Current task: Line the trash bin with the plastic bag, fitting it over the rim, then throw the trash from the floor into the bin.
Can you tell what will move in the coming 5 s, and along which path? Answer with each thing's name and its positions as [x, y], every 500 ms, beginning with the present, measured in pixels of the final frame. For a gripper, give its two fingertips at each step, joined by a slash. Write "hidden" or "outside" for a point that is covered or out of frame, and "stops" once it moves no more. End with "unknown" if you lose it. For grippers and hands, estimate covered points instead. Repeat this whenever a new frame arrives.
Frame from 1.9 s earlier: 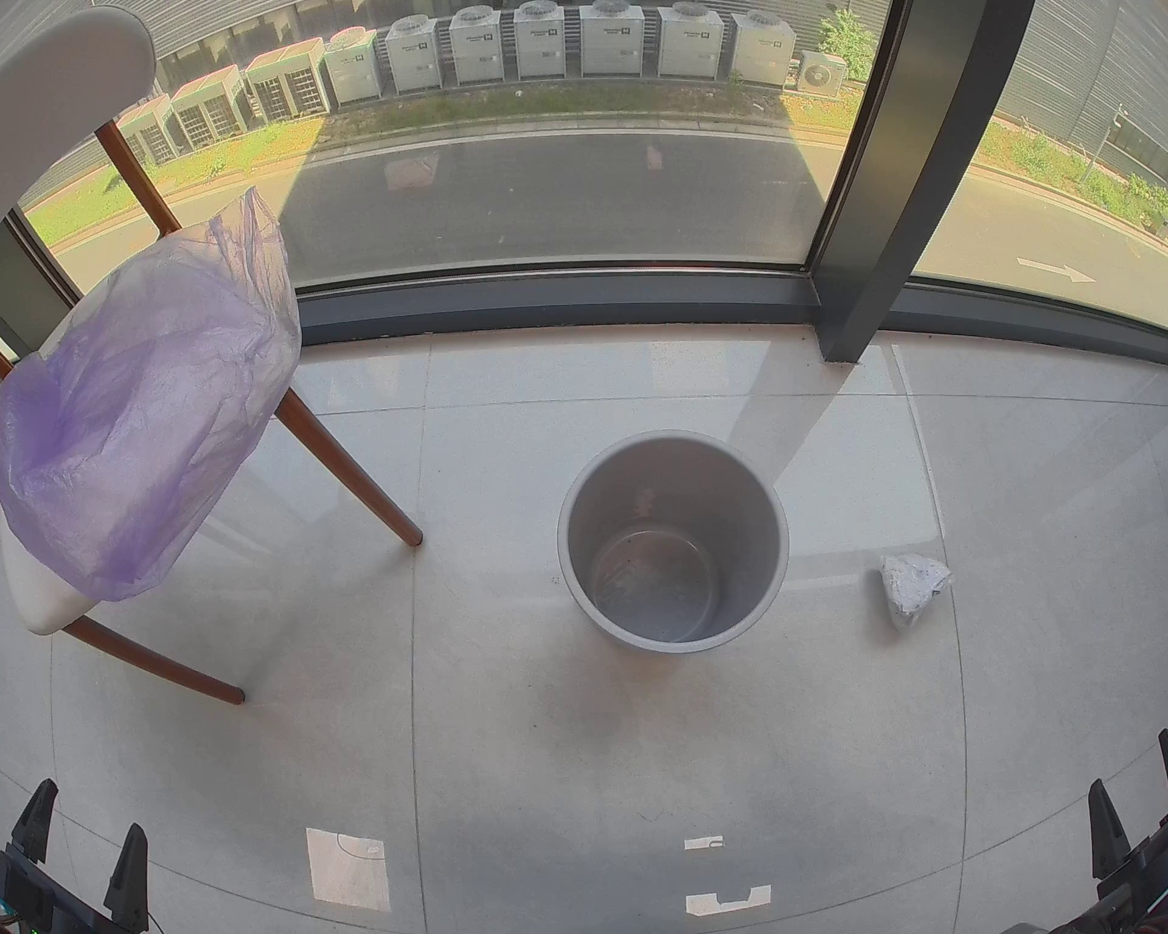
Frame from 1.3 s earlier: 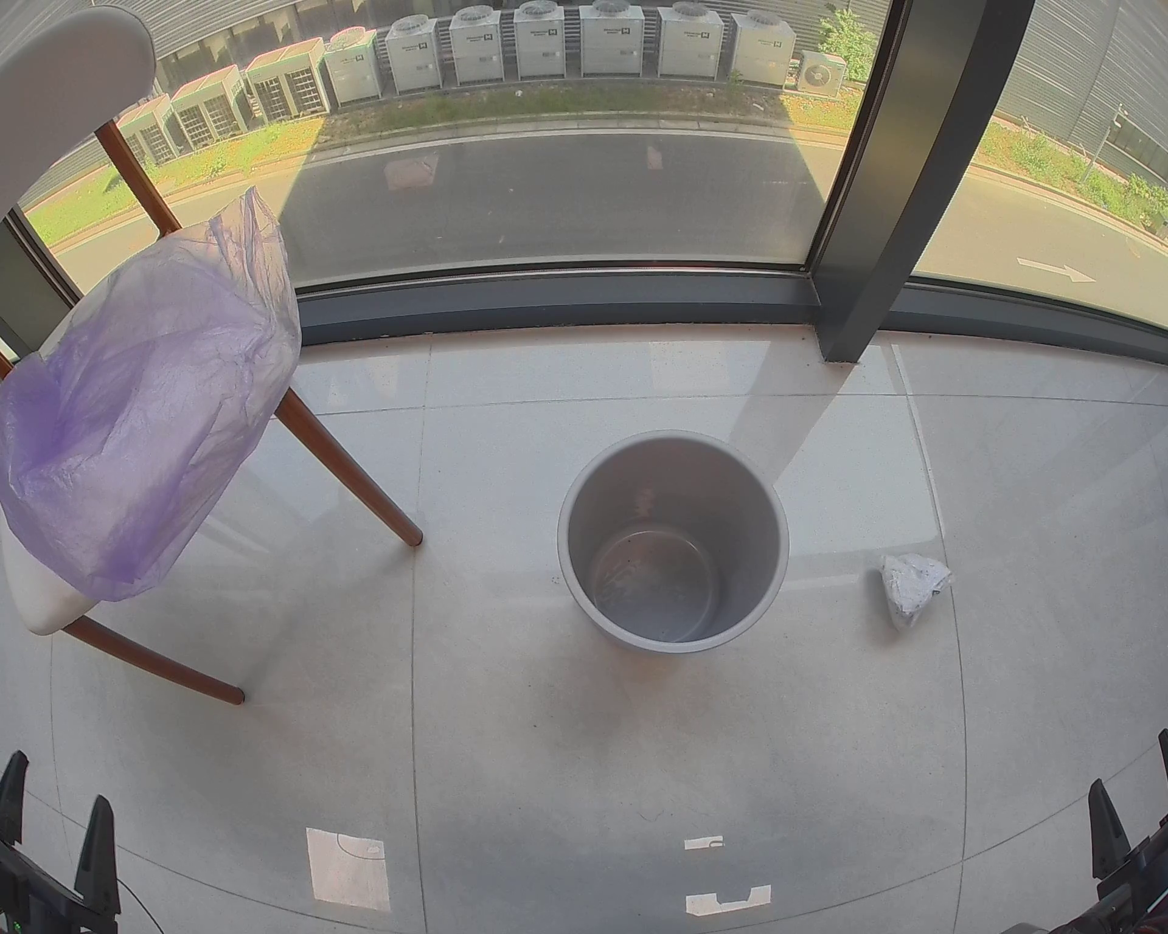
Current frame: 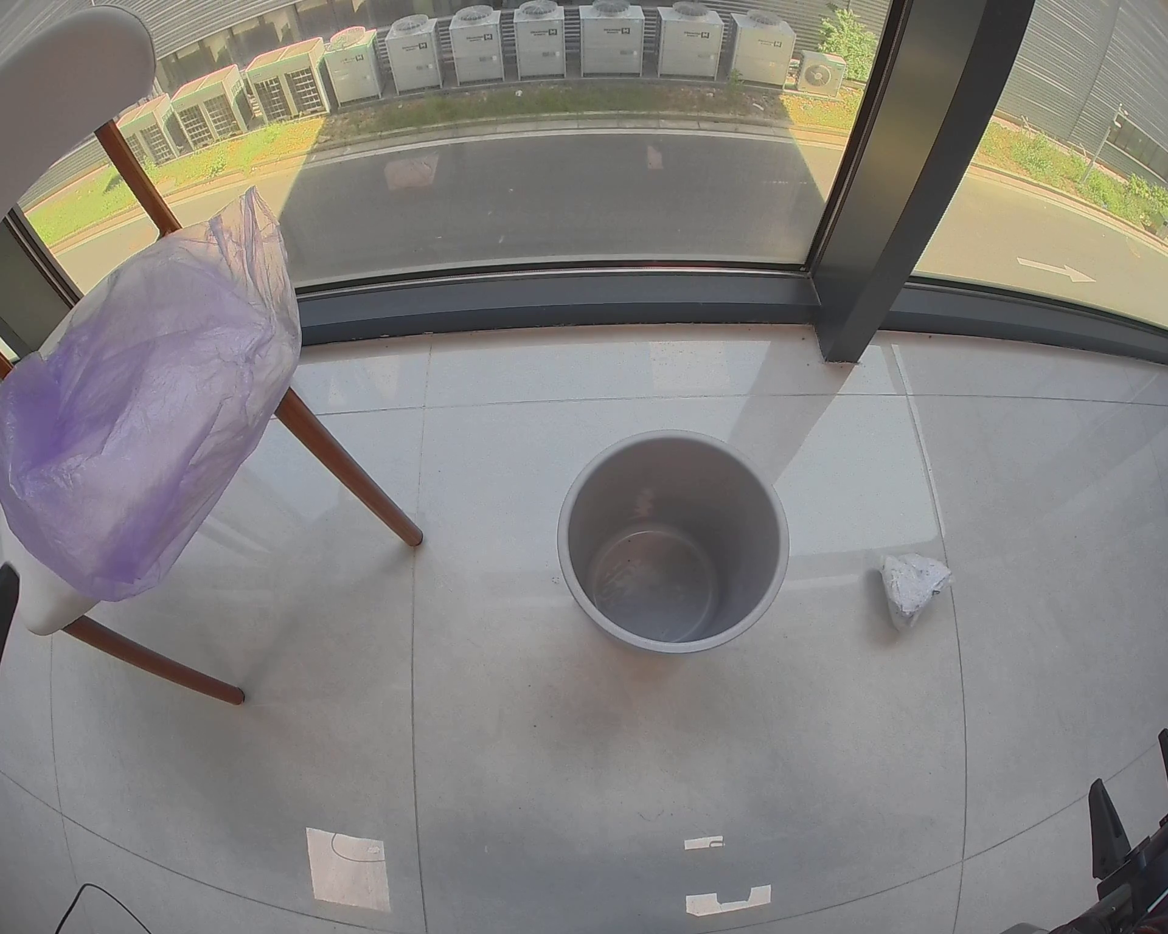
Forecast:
purple plastic bag: [153, 401] [153, 401] [153, 401] [153, 401] [153, 401] [153, 401] [148, 400] [131, 401] [119, 401] [213, 390] [343, 387]
robot's left gripper: outside/[8, 559] [69, 384]/[151, 448] [150, 322]/[246, 380] [214, 302]/[330, 329] [220, 337]/[323, 382] [231, 341]/[325, 389] [261, 368]/[276, 376] [236, 314]/[240, 316] [202, 277]/[207, 277] [303, 190]/[308, 189] [503, 173]/[511, 173]

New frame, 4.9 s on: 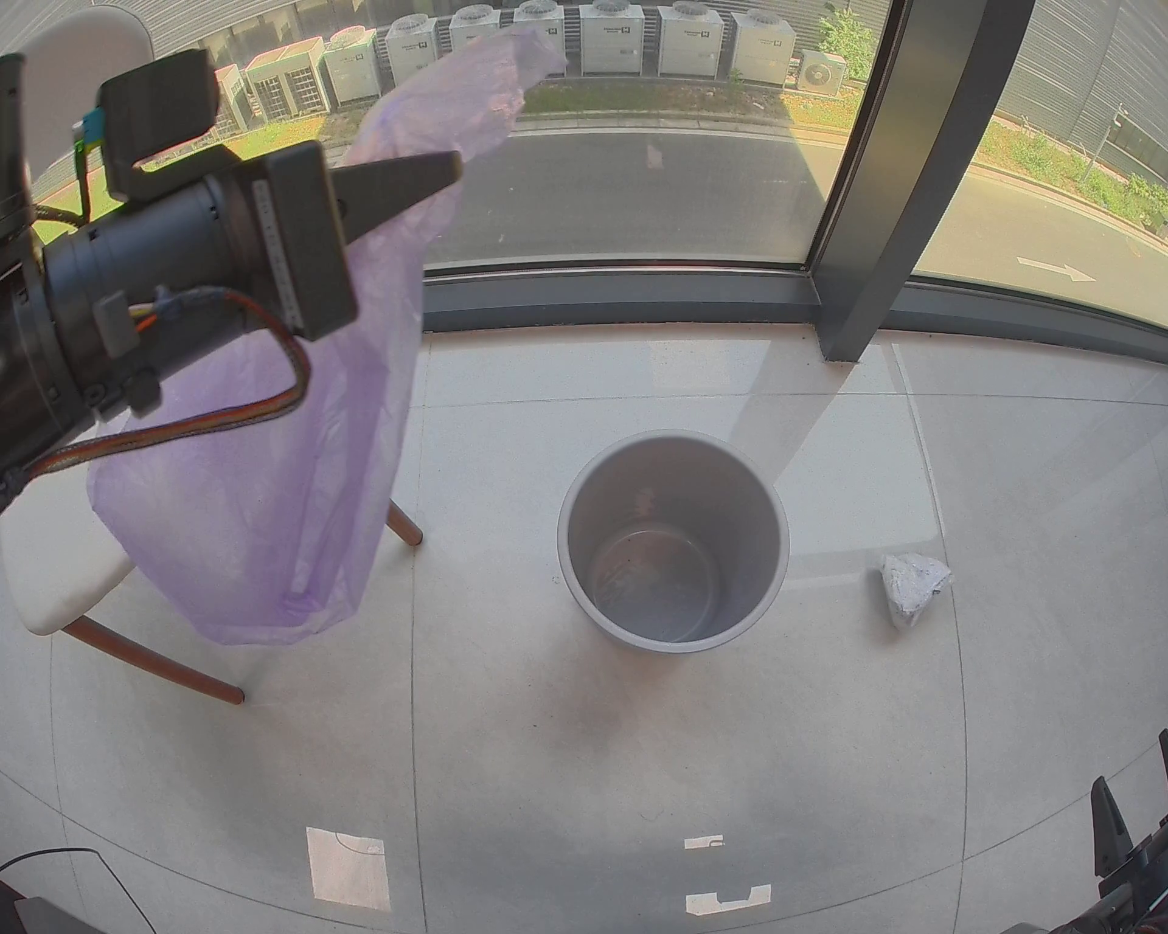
purple plastic bag: [296, 383] [533, 405] [602, 529] [616, 531] [629, 534] [642, 536] [652, 555] [661, 575] [650, 575] [622, 609] [615, 624]
gray round trash bin: [672, 544] [672, 544] [672, 544] [672, 544] [672, 544] [672, 544] [672, 544] [672, 544] [672, 544] [677, 604] [665, 611]
robot's left gripper: [450, 167]/[457, 167] [717, 251]/[727, 252] [764, 337]/[772, 340] [713, 320]/[720, 322] [674, 337]/[680, 339] [710, 427]/[716, 430] [673, 544]/[678, 548] [673, 552]/[678, 555] [656, 547]/[661, 551] [618, 552]/[624, 555] [635, 557]/[640, 561]
robot's right gripper: [1100, 783]/[1162, 739] [1100, 782]/[1162, 739] [1100, 782]/[1162, 739] [1099, 783]/[1162, 739] [1099, 783]/[1162, 739] [1100, 782]/[1162, 739] [1100, 782]/[1162, 739] [1092, 791]/[1158, 739] [1089, 794]/[1156, 739] [1114, 773]/outside [1147, 630]/[1165, 593]

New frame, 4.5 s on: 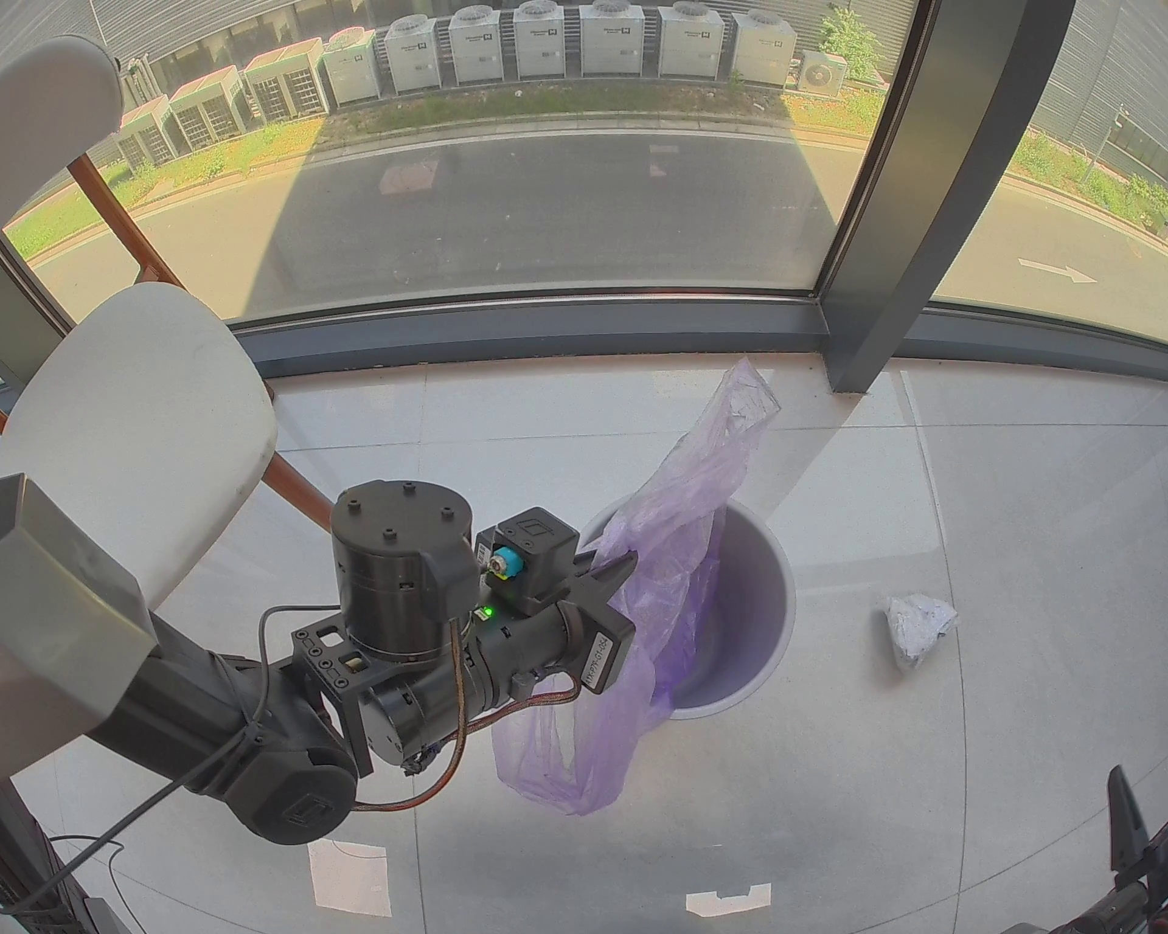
purple plastic bag: [622, 609] [615, 624] [608, 638] [602, 649] [603, 649] [606, 650] [609, 653] [611, 658] [608, 659] [600, 646] [606, 646]
gray round trash bin: [677, 604] [665, 611] [652, 618] [642, 624] stops
robot's left gripper: [618, 552]/[624, 555] [635, 557]/[640, 561] [618, 582]/[622, 586] [621, 607]/[625, 612] [622, 609]/[626, 613] [622, 607]/[627, 611] [622, 606]/[627, 610] [628, 626]/[633, 631] [595, 615]/[663, 675] [498, 559]/[600, 637] [420, 568]/[525, 640]
robot's right gripper: [1114, 773]/outside [1147, 630]/[1165, 593] [878, 461]/[931, 507] [678, 509]/[769, 571] [702, 481]/[786, 551] [730, 493]/[811, 555] [729, 541]/[788, 579] [742, 564]/[746, 566] [774, 557]/[778, 558] [781, 563]/[785, 564] [789, 562]/[794, 562]

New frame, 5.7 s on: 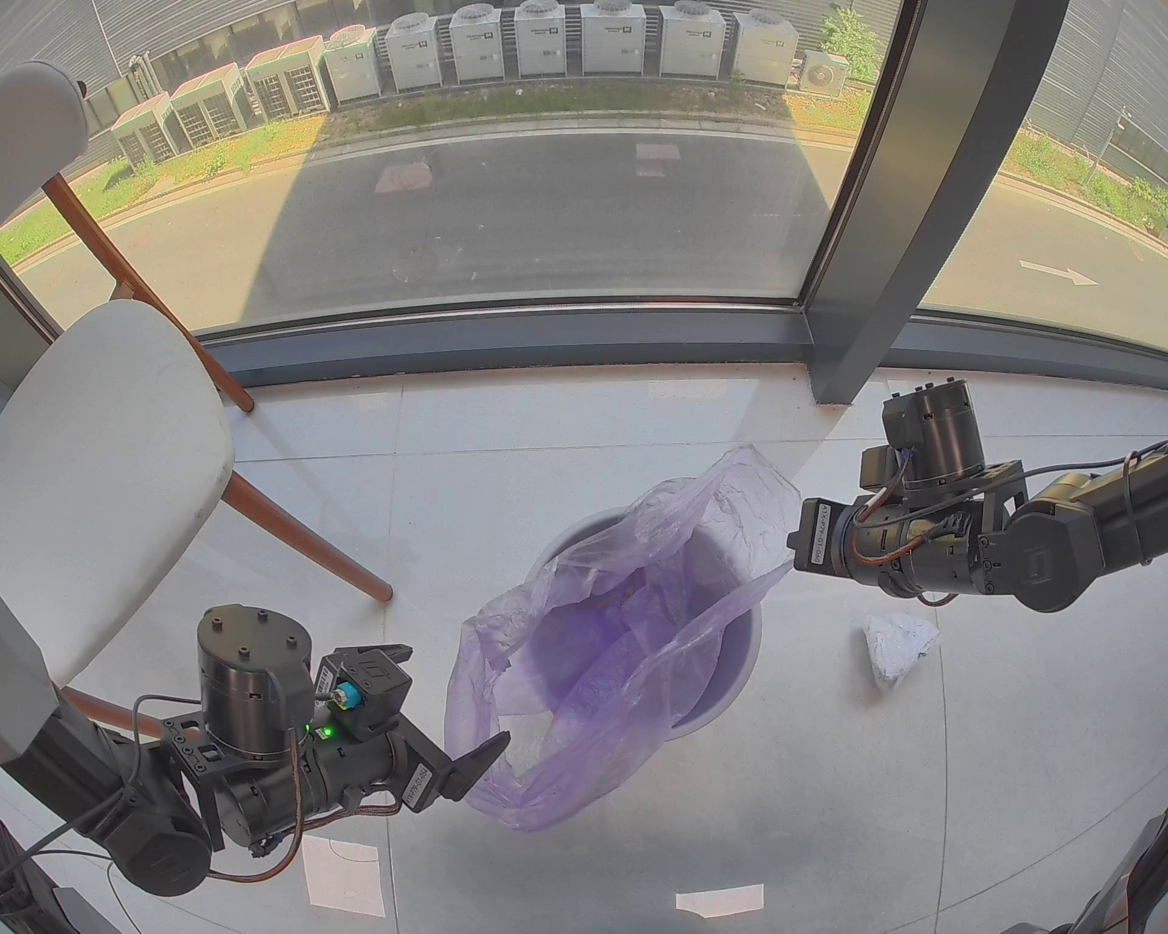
purple plastic bag: [611, 644] [620, 646] [656, 649] [725, 643] [737, 631] [679, 628] [651, 652] [640, 664] [637, 664] [639, 649] [639, 666]
robot's left gripper: [404, 653]/[497, 731] [448, 667]/[483, 696] [507, 654]/[512, 657] [646, 556]/[652, 559] [640, 540]/[645, 543] [552, 539]/[557, 541] [499, 612]/[504, 614] [444, 657]/[448, 660] [447, 676]/[451, 679] [445, 650]/[449, 653] [468, 673]/[471, 677]
robot's right gripper: [792, 543]/[797, 544] [799, 540]/[803, 541] [840, 535]/[843, 535] [888, 513]/[891, 513] [905, 489]/[908, 489] [880, 516]/[884, 516] [842, 606]/[845, 605] [822, 665]/[825, 664] [833, 666]/[836, 666] [840, 629]/[843, 628] [824, 684]/[827, 683]

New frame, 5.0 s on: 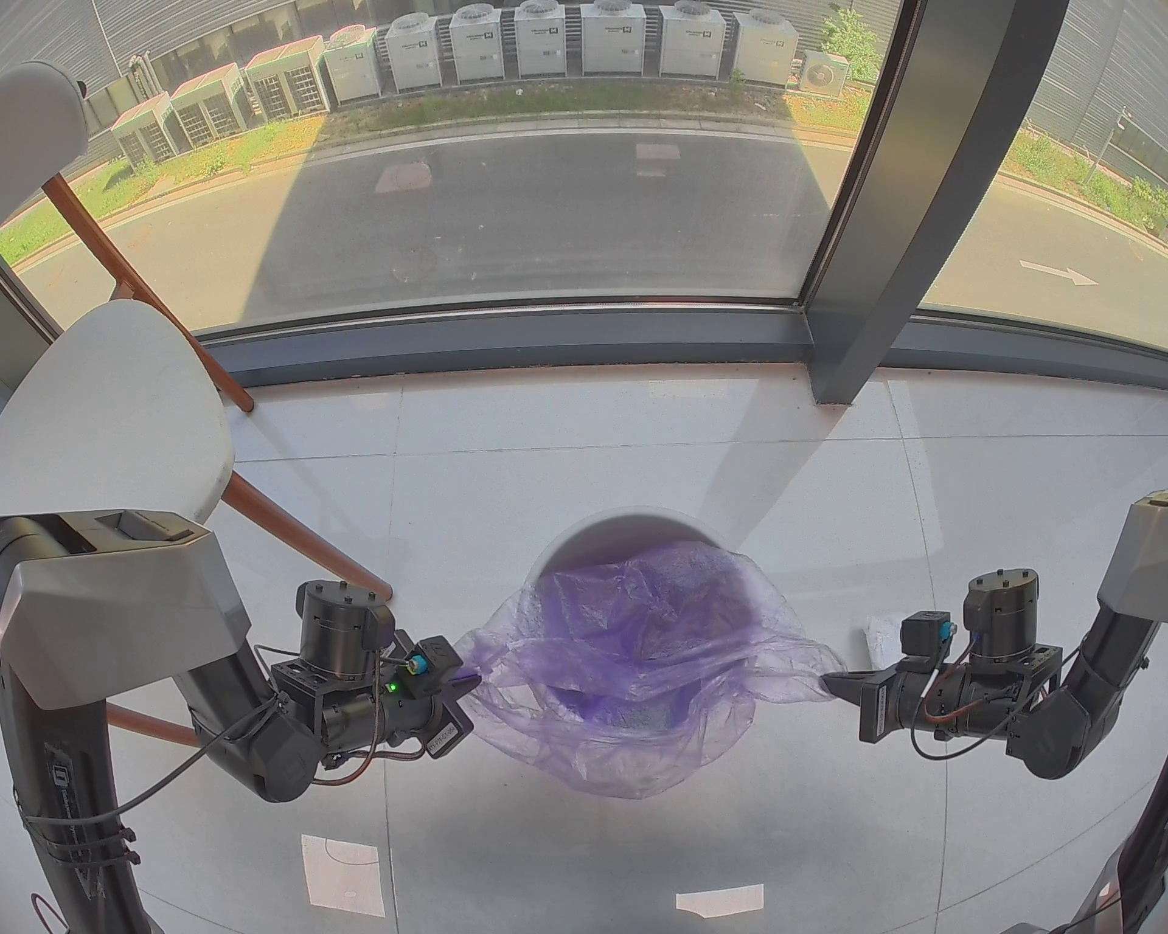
purple plastic bag: [639, 666] [636, 672] [636, 677] [637, 681] [637, 678] [637, 676] [635, 676] stops
robot's left gripper: [468, 673]/[471, 677] [472, 692]/[475, 696] [461, 700]/[463, 704] [475, 704]/[478, 708] [465, 732]/[469, 736] [430, 658]/[433, 660] [434, 608]/[437, 611] [445, 660]/[448, 663] [429, 728]/[432, 731] [425, 695]/[427, 699] [420, 682]/[423, 686]
robot's right gripper: [824, 684]/[827, 683] [805, 718]/[808, 716] [819, 737]/[822, 735] [813, 751]/[816, 749] [819, 760]/[821, 758] [838, 721]/[841, 719] [852, 655]/[854, 654] [838, 684]/[840, 683] [828, 756]/[830, 754] [837, 736]/[840, 734] [845, 709]/[848, 708]

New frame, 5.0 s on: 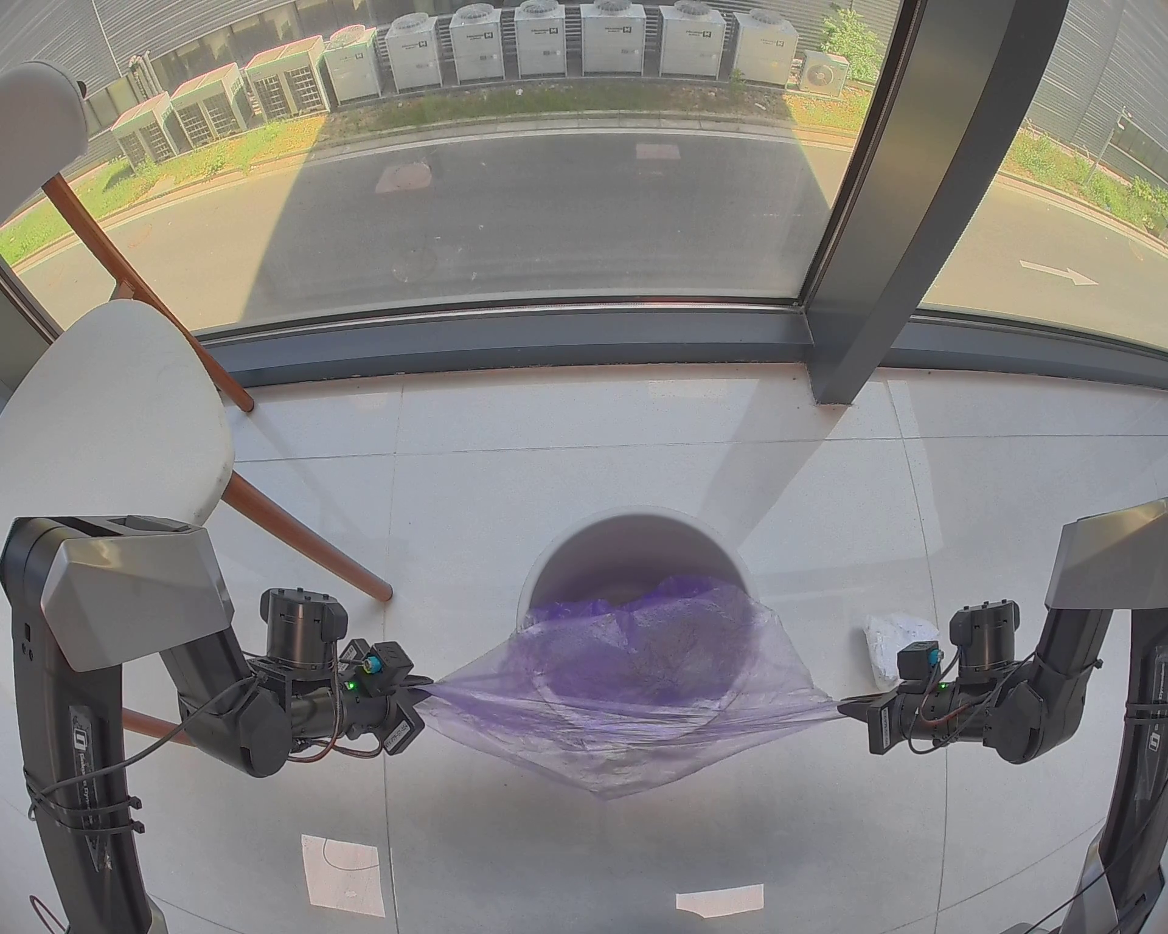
purple plastic bag: [631, 684] [631, 668] [628, 673] [629, 680] [633, 653] [639, 626] [648, 652] [653, 650] [657, 642] stops
gray round trash bin: [637, 624] [641, 613] [641, 613] [641, 611] [645, 599] [650, 575] [644, 585] stops
robot's left gripper: [420, 682]/[423, 686] [426, 657]/[429, 661] [414, 675]/[417, 678] [415, 707]/[418, 710] [420, 645]/[422, 648] [430, 618]/[433, 621] [468, 653]/[471, 657] [470, 634]/[473, 637] [465, 622]/[467, 625] [440, 602]/[443, 605] [452, 647]/[455, 651]
robot's right gripper: [845, 709]/[848, 708] [840, 687]/[843, 685] [837, 704]/[839, 703] [840, 742]/[842, 740] [844, 692]/[846, 691] [859, 665]/[861, 664] [846, 677]/[848, 675] [866, 647]/[867, 645] [887, 607]/[888, 606] [893, 582]/[894, 581] [887, 628]/[888, 627]

